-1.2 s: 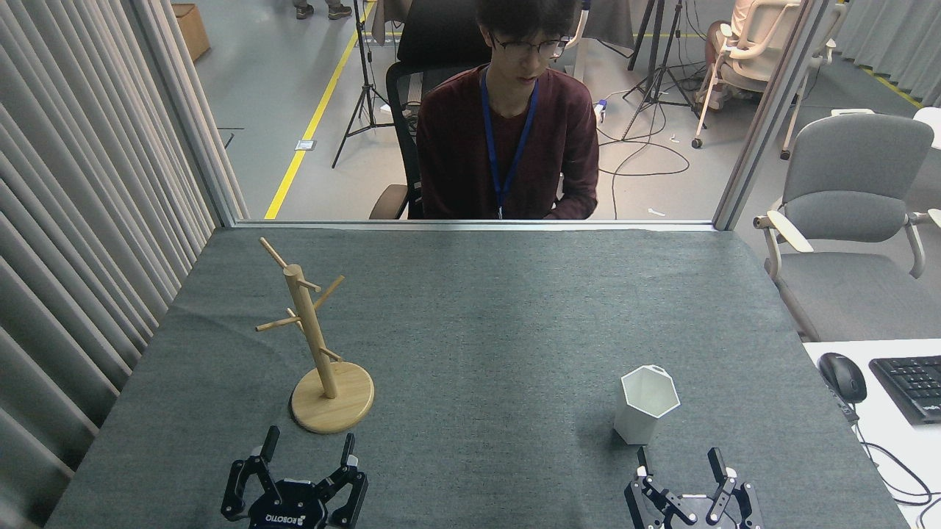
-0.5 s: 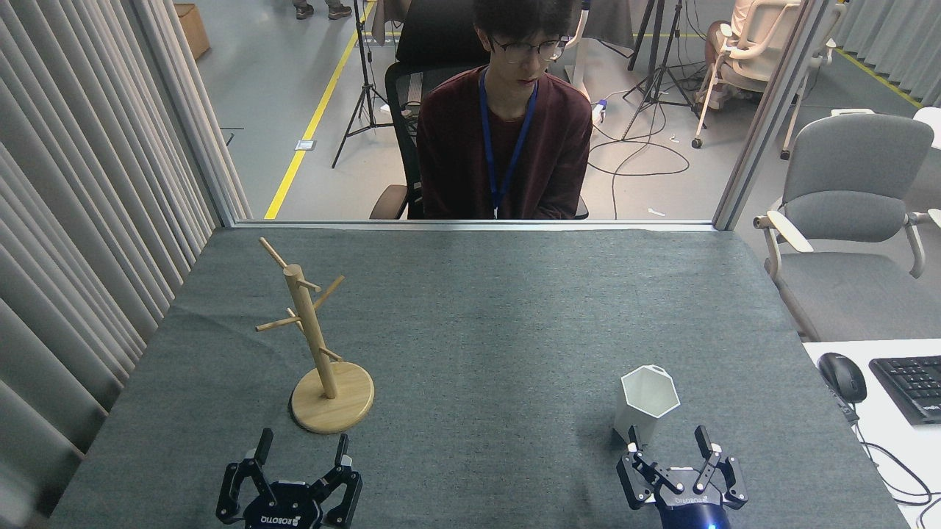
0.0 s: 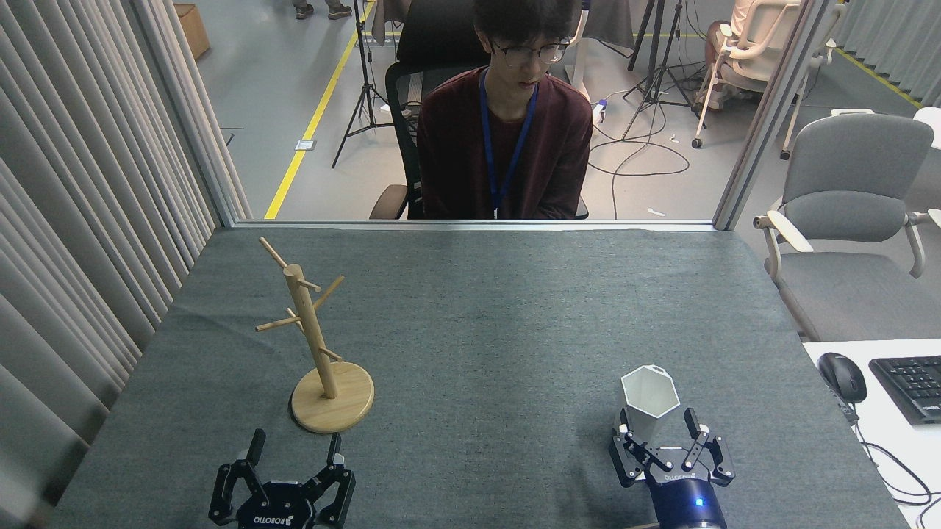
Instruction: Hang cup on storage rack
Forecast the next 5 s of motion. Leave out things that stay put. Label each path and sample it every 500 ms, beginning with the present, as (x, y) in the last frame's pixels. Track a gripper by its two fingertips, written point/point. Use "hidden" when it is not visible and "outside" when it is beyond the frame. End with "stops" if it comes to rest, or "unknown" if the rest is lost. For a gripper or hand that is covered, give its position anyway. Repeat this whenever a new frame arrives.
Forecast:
white hexagonal cup: (645, 404) (645, 404) (645, 404) (637, 391) (604, 365) (489, 384) (438, 401) (426, 420) (426, 434) (425, 443) (423, 443)
robot's left gripper: (265, 430)/(335, 431) (262, 428)/(332, 429) (252, 428)/(323, 428) (253, 428)/(323, 428) (344, 452)/(409, 469) (377, 451)/(440, 473) (402, 447)/(464, 471) (399, 446)/(462, 469) (398, 440)/(461, 462) (414, 433)/(445, 443) (419, 428)/(440, 435)
robot's right gripper: (682, 409)/(624, 411) (679, 405)/(622, 407) (674, 399)/(618, 401) (662, 391)/(624, 393) (622, 350)/(579, 357) (500, 375)/(454, 392) (448, 391)/(401, 414) (446, 409)/(399, 432) (442, 424)/(395, 449) (442, 433)/(395, 459) (458, 432)/(391, 466)

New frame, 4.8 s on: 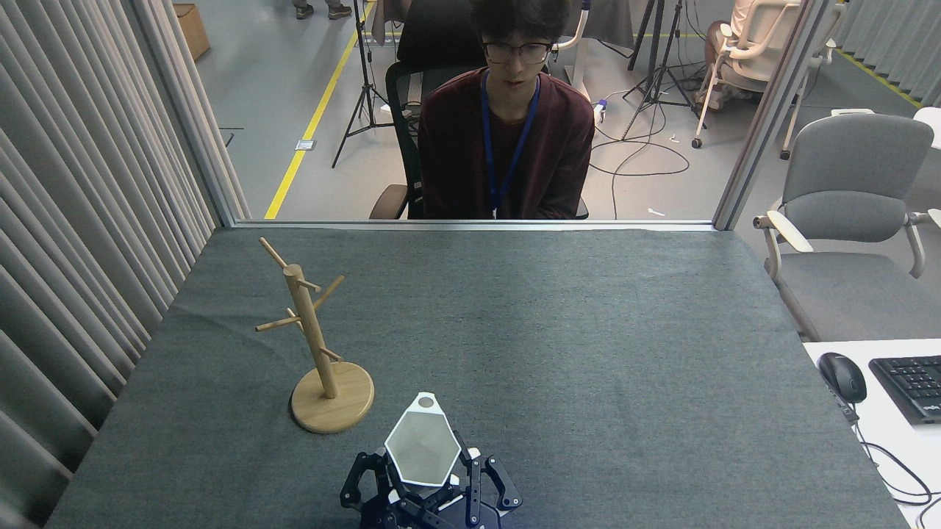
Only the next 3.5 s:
white hexagonal cup: (423, 444) (423, 441) (397, 432) (253, 376) (240, 357) (268, 360) (284, 356) (290, 355)
robot's left gripper: (418, 430)/(440, 438) (418, 428)/(439, 435) (390, 420)/(412, 426) (220, 365)/(242, 364) (218, 346)/(240, 346) (248, 350)/(271, 352) (251, 355)/(316, 361) (259, 413)/(325, 421)
robot's right gripper: (452, 433)/(389, 467) (491, 379)/(416, 410) (683, 412)/(621, 406) (686, 425)/(624, 421) (685, 425)/(623, 421) (684, 422)/(622, 418) stops

